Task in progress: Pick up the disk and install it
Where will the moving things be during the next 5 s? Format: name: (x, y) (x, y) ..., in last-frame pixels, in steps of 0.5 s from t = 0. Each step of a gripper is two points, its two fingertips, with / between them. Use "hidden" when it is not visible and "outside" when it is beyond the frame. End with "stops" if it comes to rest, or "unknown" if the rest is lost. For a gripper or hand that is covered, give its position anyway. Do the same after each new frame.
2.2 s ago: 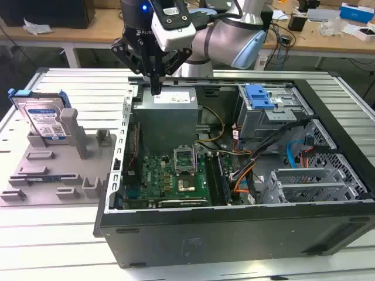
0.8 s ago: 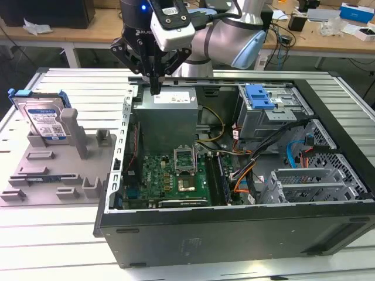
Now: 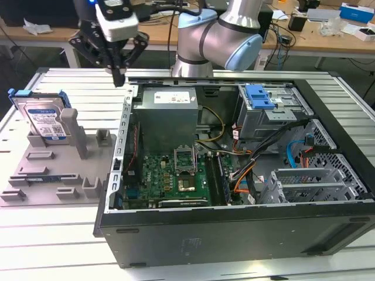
gripper: (124, 84)/(123, 84) (109, 82)/(109, 82) (97, 79)/(96, 79) (85, 76)/(84, 76) (73, 74)/(72, 74) (59, 73)/(59, 73) stops

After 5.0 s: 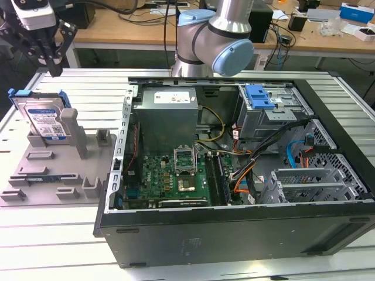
gripper: (57, 73)/(57, 73) (57, 74)/(57, 74) (58, 74)/(55, 75) (65, 73)/(48, 76) (66, 73)/(45, 78) (65, 73)/(46, 79) (64, 73)/(46, 80) (63, 73)/(46, 81) (63, 74)/(47, 83) (61, 75)/(47, 84) (62, 76)/(50, 86)

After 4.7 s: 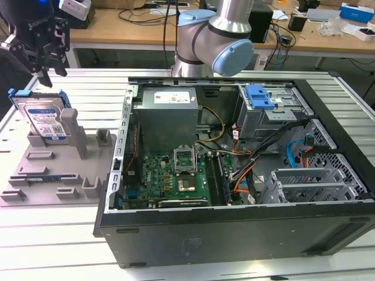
gripper: (61, 75)/(48, 85) (63, 76)/(51, 86) (64, 77)/(54, 87) (65, 76)/(56, 87) (66, 74)/(58, 85) (63, 75)/(55, 85) (58, 76)/(50, 86) (52, 76)/(44, 85) (48, 75)/(40, 85) (42, 75)/(34, 85) (35, 76)/(27, 87)

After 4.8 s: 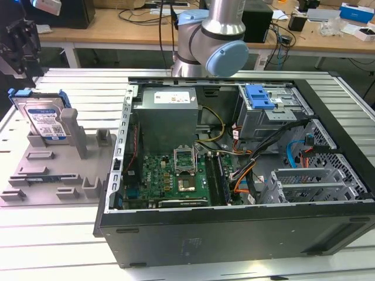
gripper: (38, 76)/(30, 86) (31, 78)/(23, 88) (30, 80)/(22, 90) (30, 84)/(22, 94) (30, 87)/(23, 97) (30, 90)/(24, 101) (31, 93)/(25, 103) (32, 95)/(26, 105) (33, 97)/(27, 107) stops

